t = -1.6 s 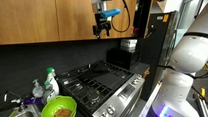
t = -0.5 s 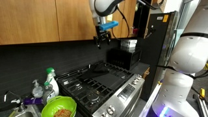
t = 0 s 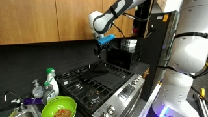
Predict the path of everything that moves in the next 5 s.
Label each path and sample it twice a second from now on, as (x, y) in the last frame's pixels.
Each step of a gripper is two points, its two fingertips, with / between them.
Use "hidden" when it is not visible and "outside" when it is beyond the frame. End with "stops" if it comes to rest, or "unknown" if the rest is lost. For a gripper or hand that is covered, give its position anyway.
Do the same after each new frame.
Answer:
gripper: (108, 54)/(101, 58) (111, 60)/(104, 65) (111, 60)/(104, 65) (117, 68)/(110, 73) (112, 68)/(104, 71) (110, 62)/(103, 64) (110, 62)/(102, 64) (109, 63)/(102, 67) (109, 62)/(103, 67) (106, 61)/(103, 68) (104, 61)/(102, 68)

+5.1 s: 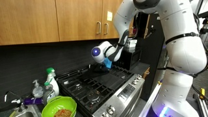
gripper: (105, 61)/(103, 68) (105, 59)/(103, 66) (103, 61)/(101, 68) (100, 66)/(99, 73) (100, 67)/(99, 74) (100, 66)/(98, 73) (99, 66)/(97, 72) (101, 68)/(100, 74) (101, 70)/(100, 72) (101, 71)/(101, 71) (101, 71)/(100, 73)

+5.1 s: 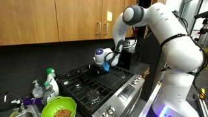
gripper: (100, 71)/(100, 73) (99, 72)/(99, 72) (102, 68)/(102, 68) (104, 67)/(104, 67) (107, 67)/(107, 67) (105, 65)/(105, 65) (105, 64)/(105, 64) (108, 63)/(108, 63) (109, 62)/(106, 64) (107, 63)/(107, 63) (107, 63)/(107, 64)

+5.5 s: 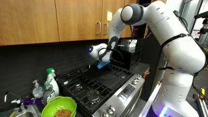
gripper: (107, 64)/(107, 64) (111, 63)/(111, 63) (111, 63)/(110, 64) (113, 62)/(108, 65) (109, 65)/(103, 68) (108, 66)/(102, 70) (107, 67)/(103, 70) (107, 67)/(103, 70) (107, 67)/(103, 70) (108, 66)/(103, 70) (109, 65)/(104, 69)

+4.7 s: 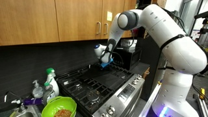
gripper: (109, 65)/(103, 69) (109, 65)/(104, 69) (108, 68)/(106, 70) (106, 70)/(105, 70) (111, 69)/(111, 69) (114, 68)/(113, 69) (116, 67)/(115, 67) (116, 67)/(115, 68) (117, 67)/(115, 68) (117, 66)/(112, 68) (111, 65)/(105, 69)

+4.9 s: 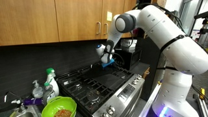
gripper: (111, 65)/(106, 69) (111, 66)/(105, 69) (110, 66)/(104, 70) (107, 68)/(102, 71) (108, 68)/(102, 71) (107, 67)/(101, 70) (105, 63)/(99, 66) (106, 65)/(100, 68) (108, 66)/(102, 69) stops

